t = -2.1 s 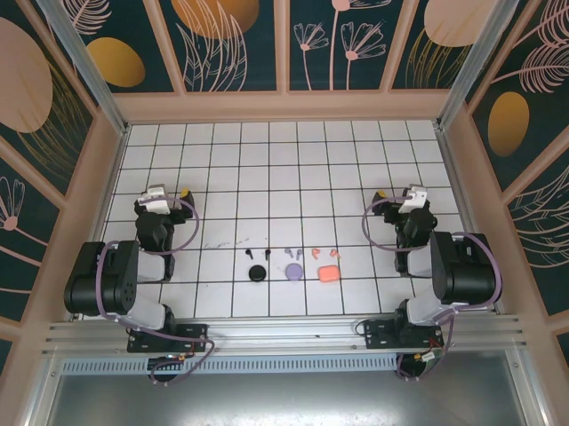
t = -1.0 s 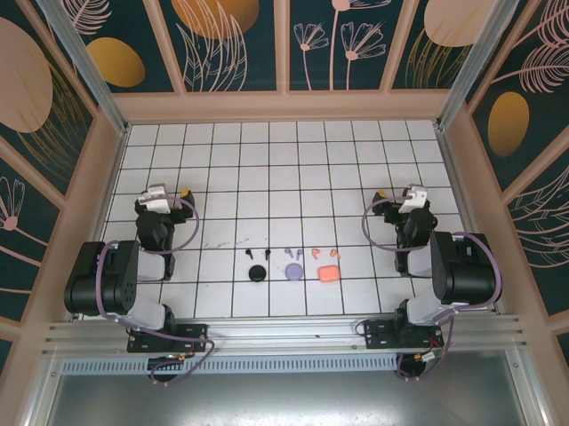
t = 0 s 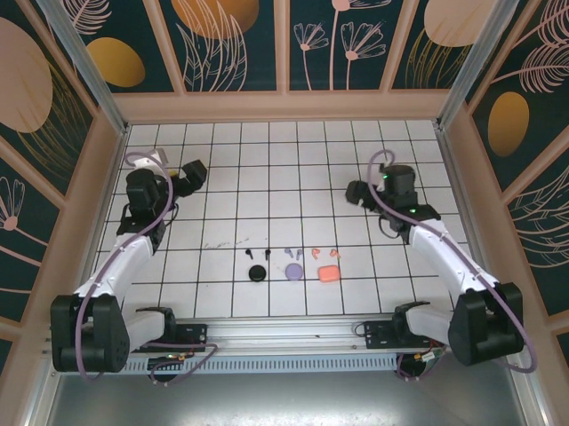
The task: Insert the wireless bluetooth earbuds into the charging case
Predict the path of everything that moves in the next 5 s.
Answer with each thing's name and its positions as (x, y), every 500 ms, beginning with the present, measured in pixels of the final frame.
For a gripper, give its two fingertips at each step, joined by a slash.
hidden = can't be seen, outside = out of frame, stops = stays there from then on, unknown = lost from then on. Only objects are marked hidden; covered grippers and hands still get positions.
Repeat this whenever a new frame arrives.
coral pink charging case: (329, 273) (329, 273) (329, 273) (329, 273) (329, 273) (329, 273) (329, 273) hidden (306, 178) (293, 174) (289, 174)
robot's left gripper: (177, 172)/(200, 162) (218, 200)/(239, 193) (228, 206)/(250, 199) (228, 202)/(251, 195) (228, 200)/(251, 194) (228, 199)/(251, 193) (228, 200)/(250, 191) (234, 185)/(252, 178) (257, 185)/(270, 185) (283, 187)/(292, 189) (285, 183)/(293, 183)
robot's right gripper: (354, 189)/(380, 196) (323, 249)/(350, 250) (319, 270)/(346, 268) (319, 273)/(345, 270) (317, 271)/(342, 269) (317, 274)/(341, 272) (321, 273)/(339, 272) (316, 201)/(332, 207) (301, 168)/(312, 181) (287, 165)/(297, 179) (284, 169)/(293, 183)

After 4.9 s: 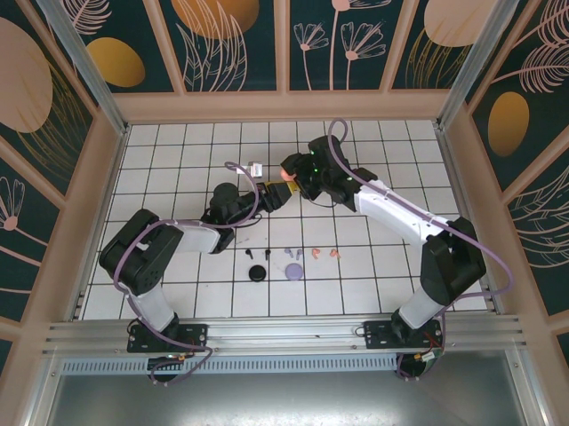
robot's left gripper: (285, 183)/(293, 184) (287, 178)/(292, 179) (285, 178)/(293, 179) (285, 180)/(291, 181) (288, 180)/(291, 181) (288, 180)/(291, 181) (287, 172)/(288, 173) (290, 179)/(291, 180) stops
robot's right gripper: (285, 167)/(294, 182) (283, 171)/(293, 185) (283, 170)/(292, 184) (283, 170)/(292, 184) (284, 170)/(294, 184) (304, 152)/(319, 173) (310, 171)/(329, 173) (296, 179)/(311, 176) (300, 175)/(313, 173) (307, 174)/(320, 173) (303, 175)/(311, 175)

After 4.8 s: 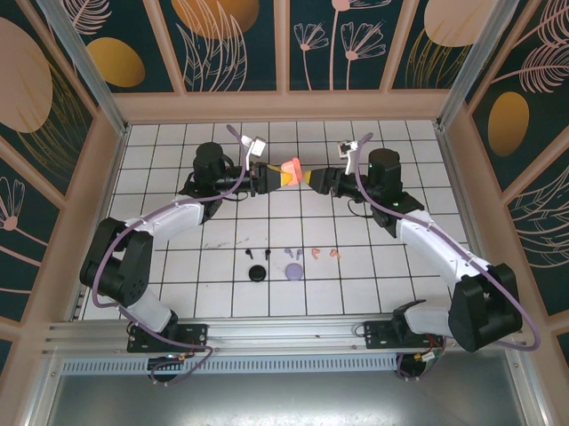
coral pink charging case: (291, 172) (291, 174) (291, 173) (292, 172) (296, 167) (303, 166) (303, 173) (296, 178) (291, 179) stops
robot's left gripper: (290, 176)/(290, 177) (290, 177)/(290, 179) (290, 177)/(290, 179) (291, 177)/(291, 178) (286, 171)/(291, 177) (275, 150)/(285, 164) (280, 161)/(288, 172) (286, 166)/(290, 174) (287, 170)/(289, 177) (286, 176)/(287, 182) (286, 181)/(286, 183)
robot's right gripper: (306, 175)/(315, 174) (299, 177)/(305, 177) (297, 176)/(301, 176) (298, 176)/(299, 176) (300, 173)/(300, 173) (314, 164)/(314, 164) (318, 176)/(318, 176) (306, 179)/(306, 179) (300, 178)/(300, 177) stops

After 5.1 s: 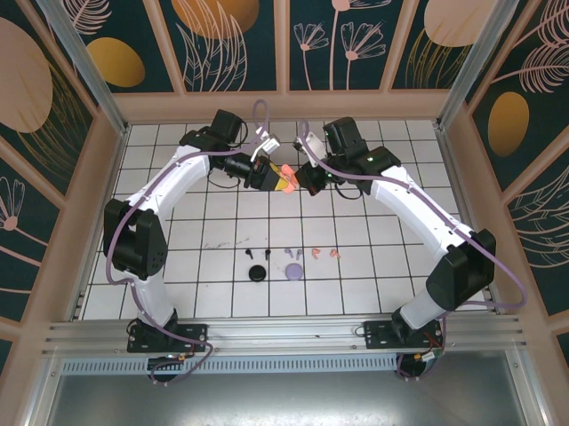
coral pink charging case: (287, 178) (282, 171) (271, 165) (258, 161) (252, 157) (251, 155) (252, 156) stops
robot's left gripper: (286, 181)/(286, 184) (282, 182)/(284, 185) (272, 163)/(275, 167) (259, 160)/(263, 164) (253, 157)/(258, 162) (253, 157)/(258, 162) (253, 158)/(258, 162) (254, 158)/(259, 163) stops
robot's right gripper: (297, 177)/(297, 177) (301, 178)/(316, 170) (317, 224)/(334, 224) (310, 239)/(326, 241) (310, 242)/(324, 245) (311, 245)/(324, 247) (309, 247)/(321, 249) (310, 248)/(321, 249) (311, 248)/(321, 249) (312, 249)/(319, 250) (311, 247)/(316, 247)

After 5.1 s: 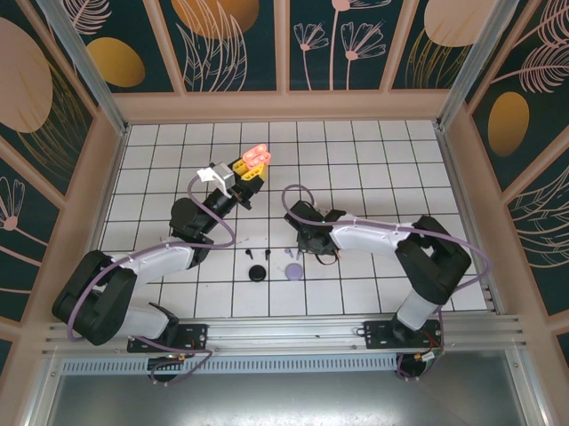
robot's right gripper: (310, 243)/(315, 244) (313, 201)/(318, 203) (314, 214)/(319, 215) (313, 237)/(318, 237) (309, 239)/(324, 239) (306, 237)/(322, 240) (310, 238)/(323, 242) (309, 239)/(321, 242) (310, 239)/(320, 242) (311, 240)/(318, 241) (307, 206)/(313, 207)

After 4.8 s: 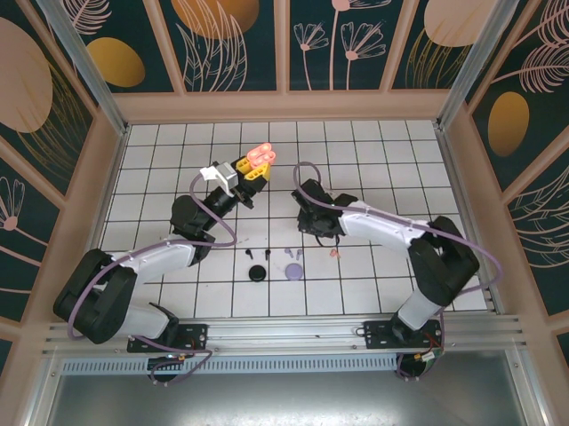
coral pink charging case: (261, 157) (264, 156) (266, 155) (269, 153) (270, 152) (271, 152) stops
robot's left gripper: (262, 158)/(267, 164) (265, 158)/(270, 163) (270, 153)/(275, 160) (272, 153)/(277, 159) stops
robot's right gripper: (307, 224)/(313, 226) (311, 170)/(318, 171) (299, 140)/(305, 139) (284, 142)/(289, 140) (269, 148)/(274, 146) (267, 149)/(271, 148) stops

